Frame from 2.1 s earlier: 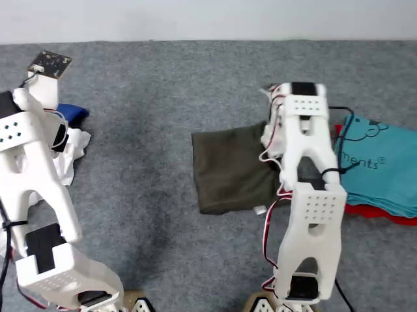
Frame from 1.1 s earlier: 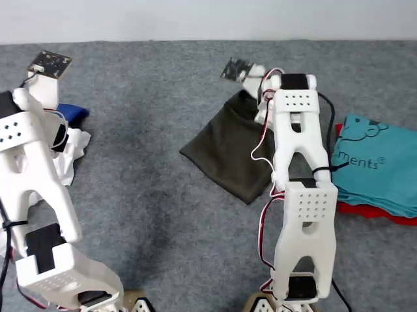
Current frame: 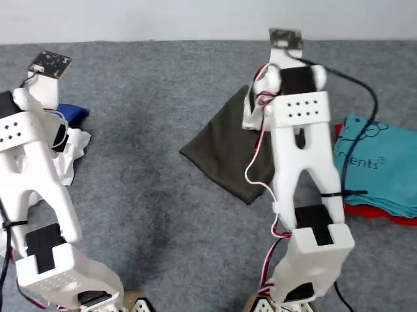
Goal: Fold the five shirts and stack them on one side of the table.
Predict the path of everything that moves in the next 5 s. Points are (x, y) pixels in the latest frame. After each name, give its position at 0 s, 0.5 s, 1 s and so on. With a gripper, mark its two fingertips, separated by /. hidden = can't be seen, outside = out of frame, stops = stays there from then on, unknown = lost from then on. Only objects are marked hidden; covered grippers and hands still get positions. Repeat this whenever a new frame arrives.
dark olive folded shirt: (242, 144) (242, 144) (242, 144) (247, 144) (295, 146) (353, 136) (373, 151) (376, 162) stops
right gripper: (257, 139)/(278, 136) (253, 144)/(273, 142) (248, 150)/(268, 148) (257, 146)/(263, 147) (302, 134)/(308, 135) (360, 135)/(366, 135) (395, 145)/(400, 145) (409, 154)/(414, 154) (397, 148)/(406, 148) (392, 144)/(402, 144) (406, 151)/(412, 151)

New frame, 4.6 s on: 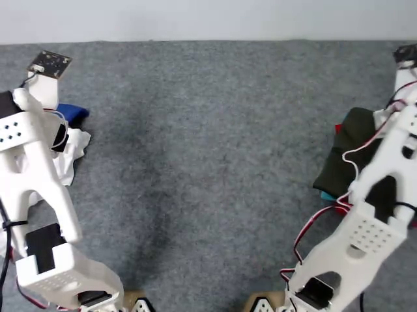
white printed shirt: (34, 177) (34, 177) (34, 177) (34, 177) (34, 177) (35, 173) (70, 158) (136, 147) (181, 155) (190, 156) (189, 156)
left gripper: (57, 146)/(48, 142) (58, 144)/(50, 141) (50, 170)/(34, 163) (41, 195)/(18, 186) (31, 199)/(13, 193) (24, 179)/(18, 177) (66, 152)/(60, 150) (152, 142)/(146, 138) (223, 138)/(218, 134) (172, 141)/(164, 137) (96, 147)/(87, 144)
right gripper: (392, 144)/(401, 144) (410, 152)/(414, 152) (394, 154)/(401, 154) (372, 166)/(381, 166) (358, 189)/(367, 189) (354, 197)/(363, 196) (354, 197)/(363, 196) (353, 199)/(362, 198) (350, 203)/(359, 202) (308, 202)/(318, 196) (269, 200)/(278, 187)

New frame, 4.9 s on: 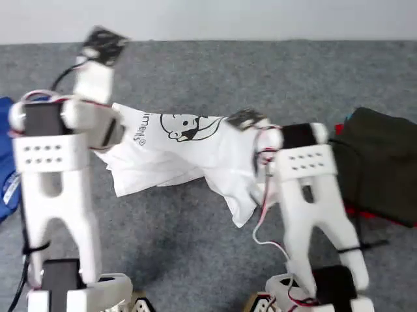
white printed shirt: (189, 156) (189, 156) (189, 156) (189, 156) (189, 156) (189, 156) (189, 155) (190, 154) (192, 155) (195, 159) (197, 161)
left gripper: (106, 144)/(96, 141) (57, 156)/(49, 155) (66, 181)/(56, 179) (68, 181)/(56, 179) (68, 181)/(56, 179) (68, 181)/(56, 179) (77, 184)/(65, 181) (85, 187)/(73, 183) (99, 189)/(86, 182) (114, 184)/(101, 174) (136, 182)/(117, 167)
right gripper: (267, 201)/(277, 189) (276, 198)/(283, 177) (277, 187)/(285, 165) (246, 213)/(254, 190) (244, 220)/(250, 198) (245, 225)/(250, 209) (261, 206)/(265, 194) (276, 187)/(281, 180) (293, 174)/(298, 169) (308, 167)/(313, 162) (310, 164)/(316, 159)

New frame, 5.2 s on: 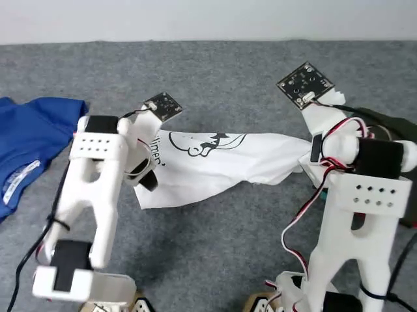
white printed shirt: (197, 162) (197, 162) (197, 162) (196, 165) (195, 169) (194, 171) (194, 171) (194, 171) (203, 164) (207, 135) (207, 110)
left gripper: (152, 187)/(128, 168) (168, 198)/(146, 174) (152, 183)/(147, 177) (144, 202)/(136, 189) (136, 220)/(125, 200) (145, 232)/(133, 208) (166, 235)/(158, 212) (168, 232)/(163, 217) (147, 200)/(144, 194) (95, 123)/(91, 123) (38, 51)/(33, 58)
right gripper: (309, 165)/(315, 160) (309, 165)/(315, 160) (309, 165)/(315, 160) (309, 165)/(315, 160) (309, 165)/(315, 160) (309, 165)/(315, 160) (309, 165)/(315, 160) (309, 165)/(315, 160) (312, 163)/(317, 158) (341, 100)/(347, 94) (385, 25)/(391, 17)

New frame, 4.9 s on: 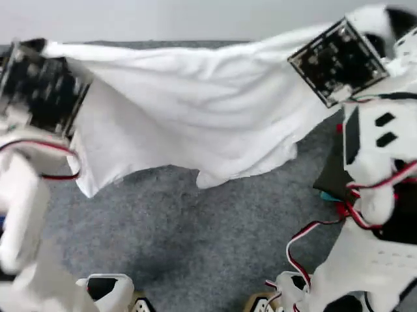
white printed shirt: (205, 104) (212, 133) (218, 159) (218, 157) (212, 138) (212, 146) (212, 159) (212, 171) (212, 177) stops
left gripper: (43, 43)/(39, 50) (16, 86)/(8, 89) (51, 79)/(46, 86) (89, 93)/(85, 98) (92, 53)/(87, 57) (104, 74)/(99, 70) (112, 103)/(108, 98) (116, 133)/(111, 128) (113, 160)/(109, 154) (115, 172)/(108, 160) (106, 164)/(98, 152)
right gripper: (377, 19)/(385, 12) (416, 49)/(416, 39) (387, 25)/(394, 17) (315, 29)/(320, 23) (300, 25)/(306, 19) (297, 44)/(303, 38) (304, 86)/(308, 81) (309, 124)/(313, 119) (302, 179)/(305, 174) (295, 211)/(300, 201) (297, 203)/(303, 191)

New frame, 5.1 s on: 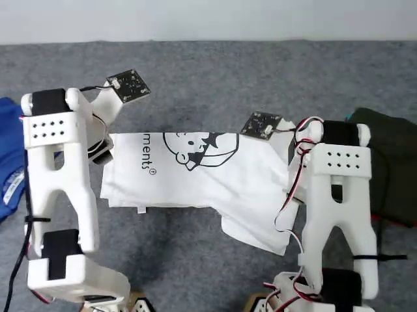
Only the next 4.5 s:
left gripper: (104, 162)/(96, 150) (117, 150)/(108, 143) (130, 155)/(122, 149) (131, 149)/(122, 142) (134, 147)/(126, 141) (194, 165)/(188, 158) (257, 204)/(255, 192) (269, 218)/(268, 206) (267, 202)/(265, 195) (254, 180)/(250, 175)
right gripper: (298, 200)/(304, 188) (286, 167)/(295, 159) (284, 155)/(293, 147) (288, 150)/(297, 142) (283, 164)/(292, 155) (342, 181)/(351, 174) (395, 202)/(403, 197) (403, 215)/(411, 210) (399, 220)/(407, 216) (399, 220)/(407, 216)

